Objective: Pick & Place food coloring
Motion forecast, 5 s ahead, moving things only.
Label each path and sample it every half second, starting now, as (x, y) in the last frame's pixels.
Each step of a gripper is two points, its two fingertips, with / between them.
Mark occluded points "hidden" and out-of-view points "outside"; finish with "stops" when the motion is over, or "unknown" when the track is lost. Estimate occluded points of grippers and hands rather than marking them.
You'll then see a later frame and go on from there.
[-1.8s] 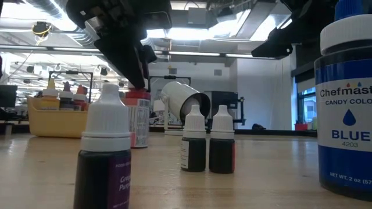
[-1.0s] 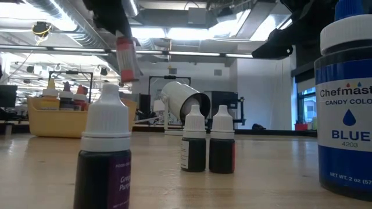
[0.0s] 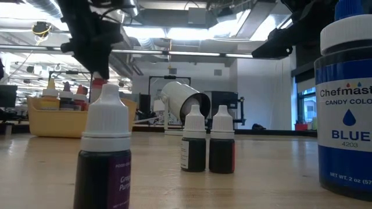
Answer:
pink food coloring bottle: (98, 93) (94, 102) (92, 103) (90, 103) (90, 103) (89, 105) (89, 106) (88, 108) stops
robot's left gripper: (102, 78)/(107, 79) (98, 90)/(103, 90) (96, 92)/(102, 92) (94, 92)/(100, 92) (93, 92)/(99, 92) (94, 93)/(100, 93) (94, 95)/(99, 96) (93, 95)/(99, 97) (95, 92)/(102, 93) (110, 73)/(118, 71) (155, 23)/(154, 4)
robot's right gripper: (270, 40)/(252, 52) (270, 40)/(252, 52) (270, 40)/(252, 52) (270, 40)/(252, 52) (270, 40)/(252, 52) (270, 40)/(252, 52) (271, 40)/(253, 52) (270, 40)/(253, 52) (270, 40)/(253, 52) (270, 40)/(253, 52) (267, 28)/(249, 43)

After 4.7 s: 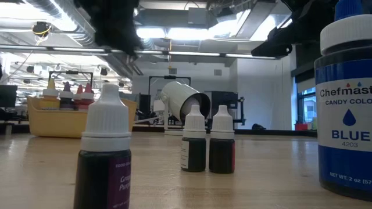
small white-label dropper bottle: (194, 140) (194, 140) (194, 140) (194, 140) (194, 140) (194, 140) (194, 141) (194, 141) (198, 122) (153, 76) hidden
small red-label dropper bottle: (222, 141) (222, 141) (222, 141) (222, 141) (222, 141) (224, 141) (227, 142) stops
robot's left gripper: (137, 57)/(143, 51) (153, 12)/outside (180, 36)/(174, 9) (194, 95)/(186, 80) (191, 108)/(183, 95) (190, 106)/(182, 96) (189, 106)/(181, 97) (213, 145)/(205, 149) (207, 154)/(205, 157) (164, 65)/(163, 62) (107, 90)/(109, 89)
robot's right gripper: (269, 38)/(252, 51) (269, 25)/(250, 42) (261, 34)/(243, 49) stops

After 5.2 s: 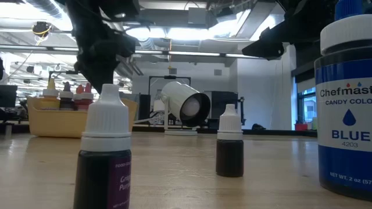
small purple-label dropper bottle: (105, 156) (105, 156) (105, 156) (105, 156) (105, 156) (105, 156) (105, 156) (105, 156) (116, 122) (130, 81) hidden
robot's left gripper: (108, 99)/(110, 99) (121, 99)/(125, 98) (137, 83)/(139, 81) outside (219, 1)/outside (191, 91)/(105, 39) (173, 160)/(104, 171) (164, 158)/(61, 183) (142, 176)/(77, 202) (141, 147)/(112, 153) (143, 49)/(142, 46)
robot's right gripper: (261, 34)/(242, 49) (263, 39)/(244, 53) (263, 40)/(244, 54) (263, 42)/(244, 55) (263, 42)/(244, 55) (263, 42)/(244, 55) (262, 42)/(244, 56) (264, 46)/(247, 61) (265, 49)/(249, 66) (267, 54)/(253, 73) (267, 54)/(253, 73)

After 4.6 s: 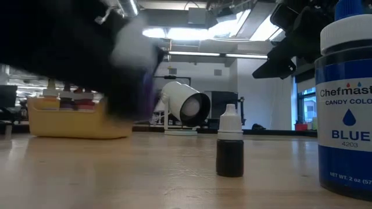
small red-label dropper bottle: (230, 142) (230, 142) (230, 142) (230, 142) (230, 142) (230, 142) (230, 142) (230, 142) (230, 142) (230, 142) (217, 105)
robot's left gripper: (153, 106)/(132, 101) (134, 54)/(135, 52) (114, 99)/(116, 99) (113, 116)/(115, 117) (118, 114)/(121, 115) (180, 55)/(180, 50) outside (249, 94)/(249, 92) (248, 131)/(246, 136) (247, 145)/(247, 151) (247, 146)/(248, 149)
robot's right gripper: (267, 54)/(254, 73) (267, 54)/(253, 72) (260, 57)/(249, 71) stops

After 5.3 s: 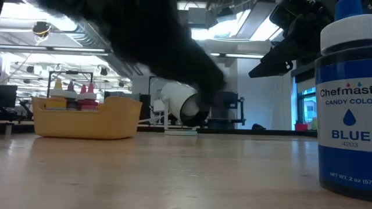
small red-label dropper bottle: (209, 83) (142, 44) hidden hidden hidden hidden hidden hidden hidden hidden hidden
blue Chefmaster bottle: (355, 102) (355, 102) (355, 102) (355, 102) (355, 102) (355, 102) (355, 102) (355, 102) (355, 102) (355, 102) (293, 72)
robot's left gripper: (227, 87)/(226, 84) (130, 57)/(132, 57) (119, 102)/(122, 104) (115, 116)/(118, 119) (117, 110)/(121, 114) (159, 60)/(157, 56) outside outside outside outside outside
robot's right gripper: (260, 60)/(250, 72) (260, 60)/(250, 72) (260, 60)/(249, 72) (260, 60)/(249, 72) (260, 60)/(249, 72) (261, 28)/(243, 44) outside outside outside/(259, 24) outside/(278, 69) (370, 40)/(302, 63)

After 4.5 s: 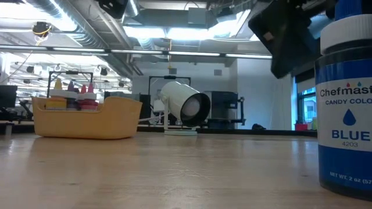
blue Chefmaster bottle: (355, 102) (293, 72) (232, 43) (165, 23) (98, 59) (79, 101) (84, 108) stops
robot's right gripper: outside/(278, 69) (370, 40)/(302, 63) (313, 20)/(275, 37) outside (82, 20)/(86, 29) (66, 80)/(71, 84) (67, 85)/(76, 91) (83, 43)/(87, 53) (156, 6)/(145, 26) outside/(242, 11) outside

